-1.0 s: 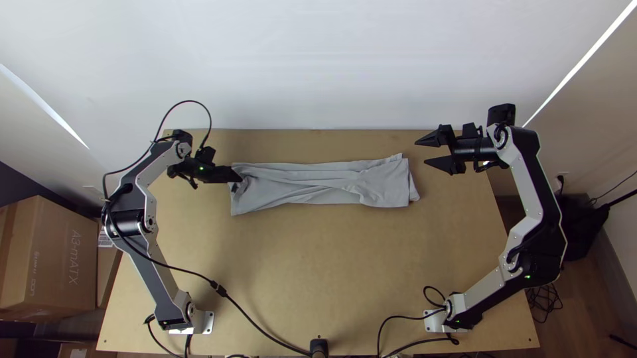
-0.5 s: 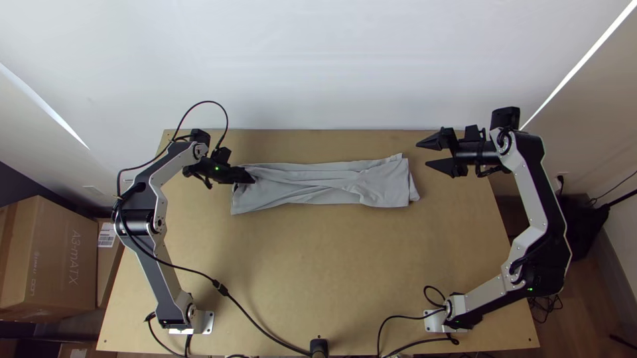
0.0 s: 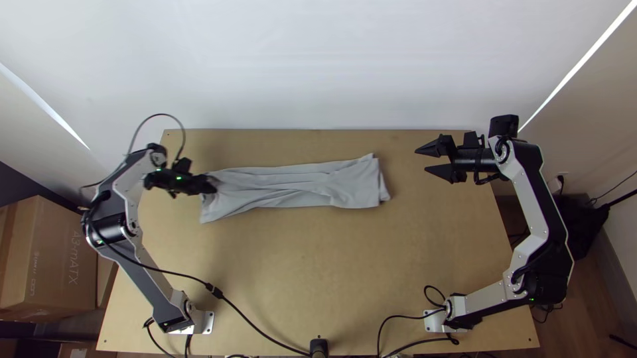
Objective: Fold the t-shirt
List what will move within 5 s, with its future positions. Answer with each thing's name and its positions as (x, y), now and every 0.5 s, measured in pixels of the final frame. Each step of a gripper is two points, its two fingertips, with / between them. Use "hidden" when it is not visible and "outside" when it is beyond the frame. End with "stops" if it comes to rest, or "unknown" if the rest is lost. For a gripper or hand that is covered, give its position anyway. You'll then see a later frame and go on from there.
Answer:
light gray t-shirt: (296, 187) (276, 184) (305, 182) (316, 184) (318, 184) (320, 184) (321, 184) (321, 184) (350, 168) (381, 163) (414, 159)
robot's left gripper: (209, 194)/(224, 189) (202, 174)/(218, 173) (272, 160)/(291, 164) (309, 169)/(329, 173) (349, 173)/(369, 181) (318, 125)/(339, 129) (237, 85)/(265, 86) (171, 81)/(201, 76) (152, 85)/(183, 79) stops
robot's right gripper: (413, 149)/(424, 168) (408, 155)/(420, 173) (410, 160)/(422, 178) (411, 172)/(423, 190) (391, 180)/(407, 194) (371, 176)/(389, 186) (356, 160)/(373, 168) (337, 167)/(353, 173) (359, 154)/(373, 164) (439, 145)/(450, 161) (485, 149)/(495, 168)

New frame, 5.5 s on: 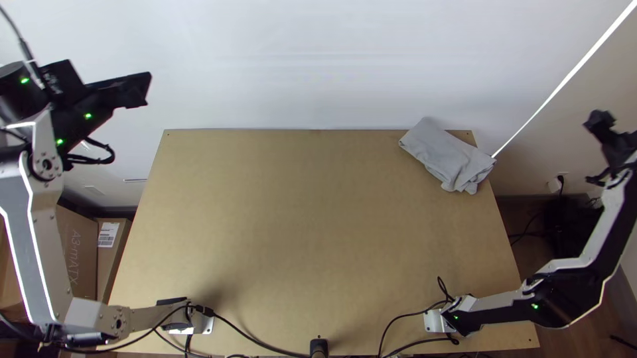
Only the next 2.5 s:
robot's left gripper: (123, 80)/(157, 74) (47, 86)/(94, 81) (64, 149)/(113, 148) (136, 205)/(172, 206) (179, 221)/(203, 218) (180, 223)/(205, 220)
robot's right gripper: (593, 104)/(613, 127) outside (527, 100)/(579, 98) (443, 215)/(481, 202) (411, 222)/(438, 216) (412, 221)/(439, 215)

